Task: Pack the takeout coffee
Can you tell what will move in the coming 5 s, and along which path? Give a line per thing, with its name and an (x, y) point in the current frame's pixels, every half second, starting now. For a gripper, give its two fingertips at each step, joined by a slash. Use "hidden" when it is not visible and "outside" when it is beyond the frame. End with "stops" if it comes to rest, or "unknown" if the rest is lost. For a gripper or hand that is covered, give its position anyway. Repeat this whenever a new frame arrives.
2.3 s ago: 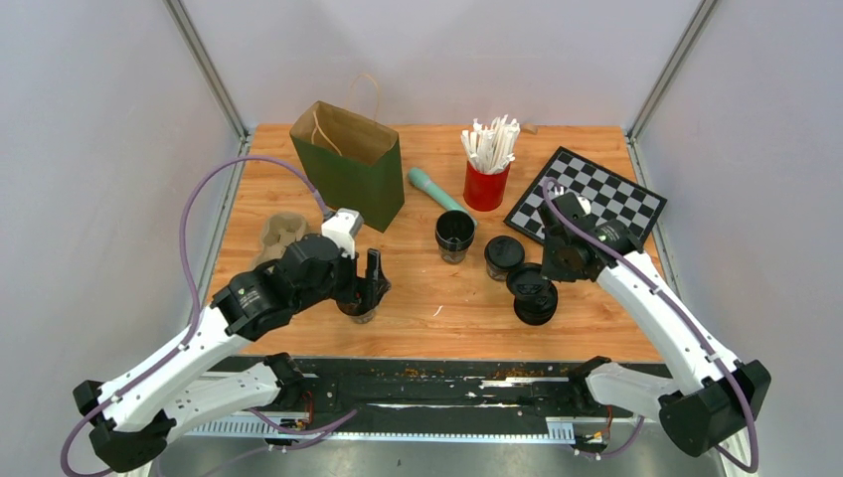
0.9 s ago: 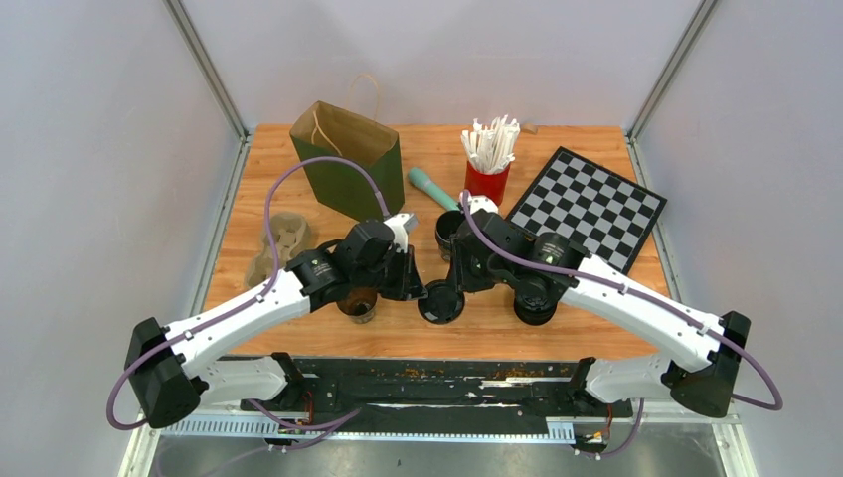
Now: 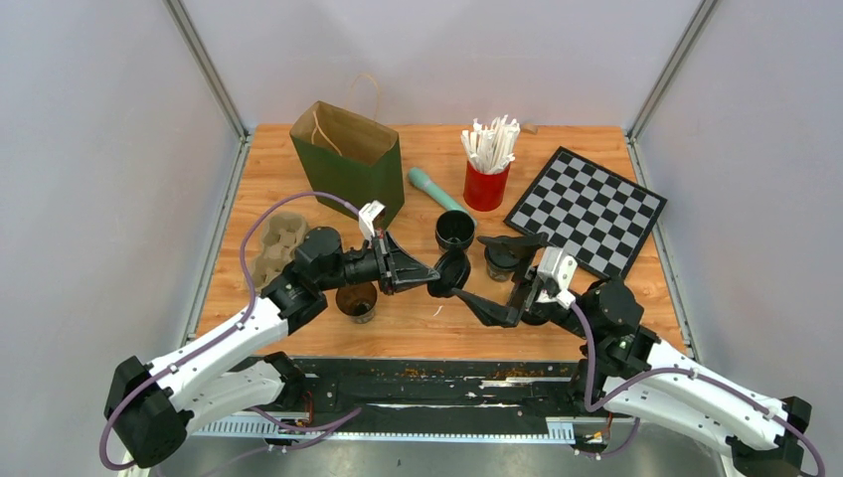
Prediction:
dark translucent coffee cup: (358, 300) (358, 300) (358, 300) (358, 300) (358, 300) (358, 300) (358, 300) (358, 300) (381, 304) (409, 309) (418, 311)
black cup lid: (449, 274) (447, 269) (447, 267) (447, 264) (447, 261) (448, 258) (459, 261) (466, 262) (470, 262) (472, 269) (460, 280)
robot's left gripper: (439, 274)/(439, 274) (439, 270)/(439, 270) (439, 269)/(439, 269) (439, 267)/(439, 267) (439, 266)/(439, 265) (406, 270)/(420, 259) (330, 286)/(353, 280) (327, 299)/(343, 296) (359, 297)/(359, 297) (386, 303)/(393, 303) (382, 287)/(400, 286)
robot's right gripper: (450, 288)/(475, 239) (442, 293)/(463, 241) (435, 292)/(455, 241) (432, 290)/(451, 240) (431, 285)/(447, 243) (438, 280)/(457, 242) (449, 284)/(469, 252) (457, 284)/(479, 254) (460, 286)/(483, 257) (466, 291)/(491, 267) (458, 295)/(485, 274)

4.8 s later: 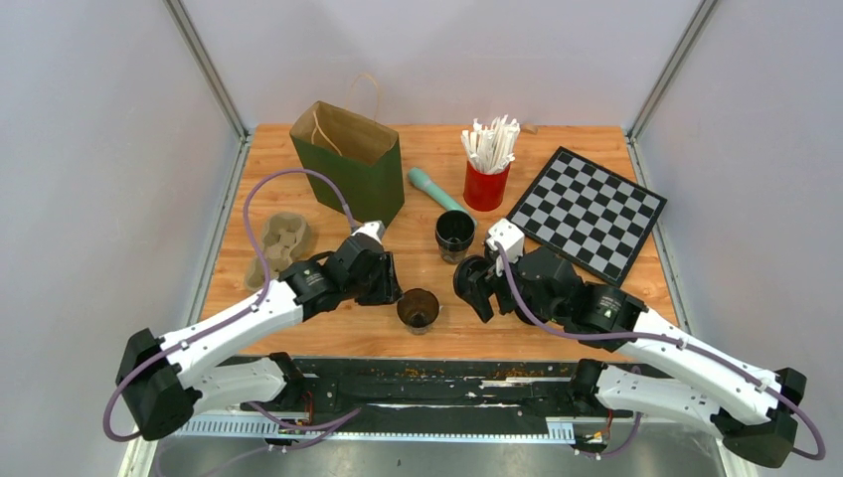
black cup lid: (472, 278) (442, 282) (418, 304) stops
robot's left gripper: (387, 294)/(401, 294) (357, 271)/(376, 266) (351, 289)/(366, 280) (356, 299)/(371, 290) stops
robot's right gripper: (465, 296)/(490, 274) (438, 298)/(465, 280) (410, 306)/(437, 286) (410, 317)/(437, 296) stops

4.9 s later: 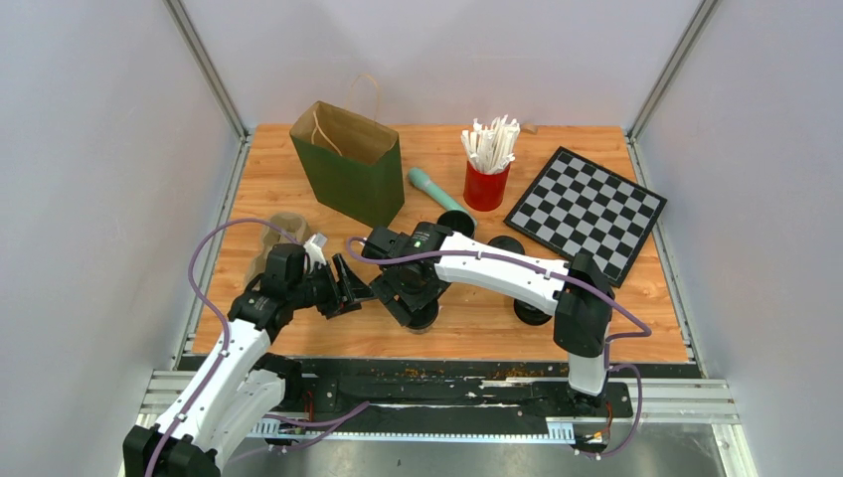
robot's left gripper: (360, 304)/(375, 293) (366, 302)/(378, 294) (380, 306)/(393, 300) (394, 304)/(406, 300) (396, 296)/(408, 292) (395, 297)/(405, 295) (396, 298)/(404, 297) (397, 301)/(403, 299) (393, 303)/(405, 299) (390, 299)/(402, 294) (390, 309)/(399, 305)
robot's right gripper: (407, 320)/(435, 296) (412, 313)/(440, 290) (425, 303)/(442, 291) (428, 295)/(440, 287) (431, 298)/(442, 291) (429, 296)/(437, 290) (430, 299)/(437, 294) (431, 297)/(438, 292) (426, 291)/(431, 288) (422, 307)/(425, 305) (419, 307)/(422, 305)

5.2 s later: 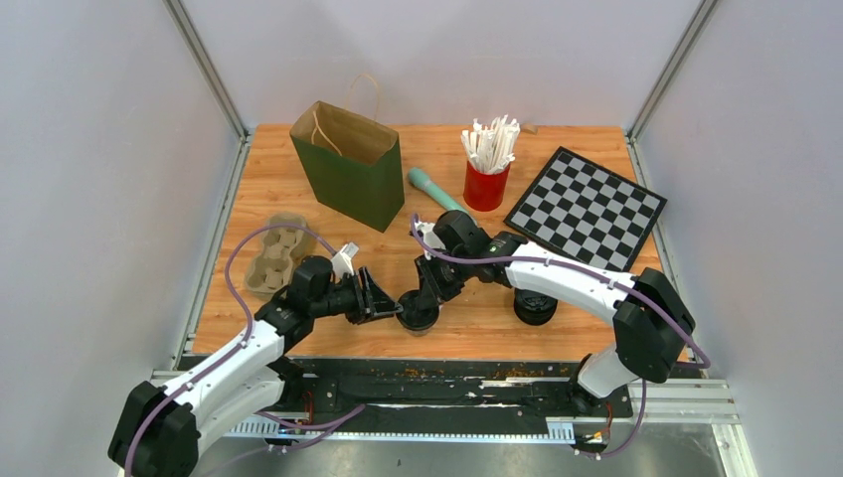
dark translucent coffee cup: (418, 311) (418, 311) (418, 311) (418, 311) (418, 311) (418, 311) (420, 310) (427, 301) (428, 282) (420, 265) (420, 268)
black cup lid: (418, 310) (418, 310) (416, 310) (418, 310) (419, 308) (419, 308) (419, 306) (421, 294) (420, 275) (413, 257) (412, 258)
robot's left gripper: (393, 312)/(401, 307) (395, 311)/(400, 308) (393, 311)/(398, 308) (391, 312)/(401, 305) (392, 309)/(402, 304) (393, 307)/(402, 303) (396, 302)/(404, 299) (398, 294)/(409, 293) (412, 288)/(421, 287) (380, 270)/(394, 267) (355, 268)/(369, 262)
robot's right gripper: (419, 307)/(422, 305) (418, 307)/(421, 306) (419, 307)/(421, 305) (421, 302)/(428, 297) (428, 305)/(438, 299) (433, 313)/(439, 310) (433, 313)/(441, 310) (439, 294)/(447, 291) (440, 291)/(449, 287) (436, 275)/(454, 267) (408, 274)/(433, 252)

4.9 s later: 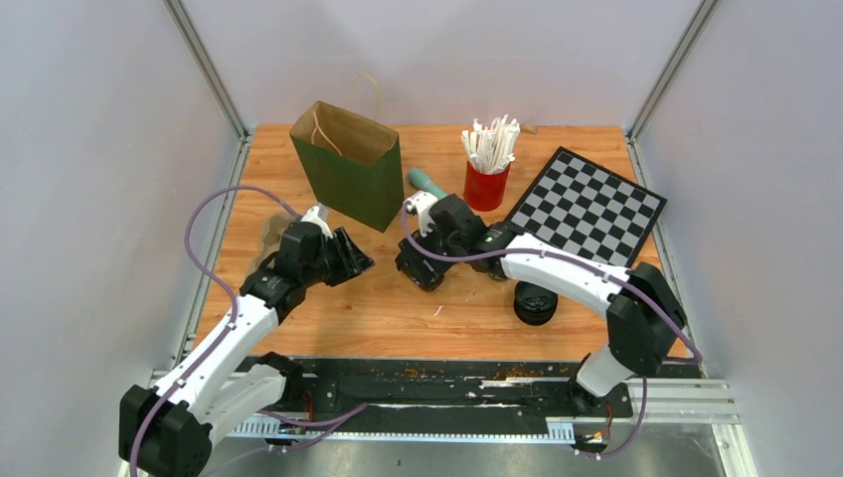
dark translucent coffee cup: (420, 268) (417, 270) (415, 272) (414, 269) (413, 266) (409, 265) (411, 265) (412, 269) (411, 279) (400, 291) (387, 305)
black cup lid: (412, 258) hidden hidden hidden (404, 254) (401, 254) (405, 253) (407, 258) (408, 272) (390, 290) (370, 308)
robot's left gripper: (357, 267)/(371, 261) (356, 286)/(370, 278) (359, 290)/(372, 281) (364, 281)/(375, 269) (374, 274)/(379, 254) (379, 269)/(379, 247) (388, 264)/(387, 251) (390, 266)/(390, 258) (391, 279)/(393, 272) (384, 293)/(391, 282) (368, 277)/(381, 266)
robot's right gripper: (411, 272)/(436, 251) (409, 283)/(431, 258) (409, 285)/(428, 263) (414, 291)/(430, 271) (411, 283)/(428, 262) (407, 281)/(425, 260) (407, 280)/(425, 259) (411, 290)/(430, 266) (412, 300)/(431, 276) (423, 306)/(445, 279) (411, 287)/(435, 263)

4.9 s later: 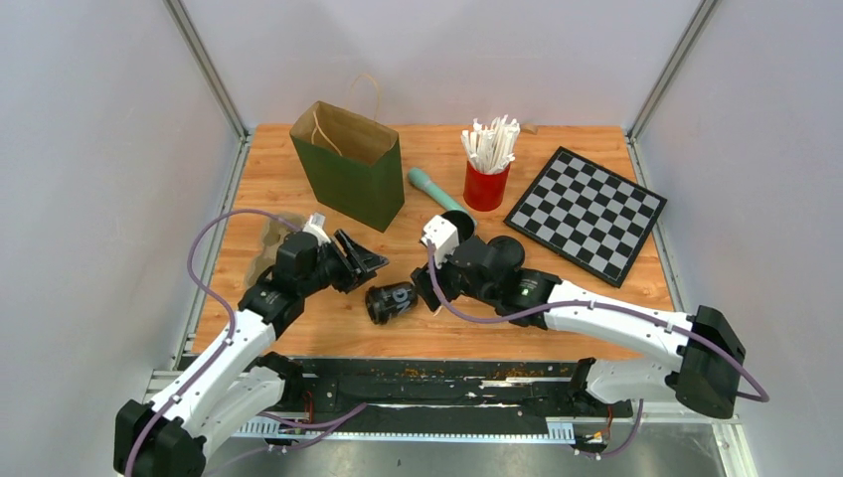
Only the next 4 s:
dark translucent coffee cup: (391, 302) (383, 307) hidden hidden hidden hidden (397, 320) (416, 335) (421, 335)
black cup lid: (374, 306) (367, 311) hidden hidden hidden hidden (390, 323) (412, 336) (418, 335)
robot's left gripper: (374, 271)/(385, 259) (315, 267)/(331, 255) (266, 250)/(282, 237) (266, 256)/(282, 243) (268, 257)/(284, 244) (268, 257)/(285, 244) (288, 264)/(308, 254) (302, 273)/(322, 264) (304, 275)/(324, 266)
robot's right gripper: (415, 288)/(439, 263) (389, 301)/(414, 284) (360, 312)/(384, 294) (370, 316)/(382, 305) (372, 314)/(379, 306) (372, 310)/(378, 304) (407, 334)/(412, 330) (425, 350)/(430, 350) (430, 347)/(434, 349)

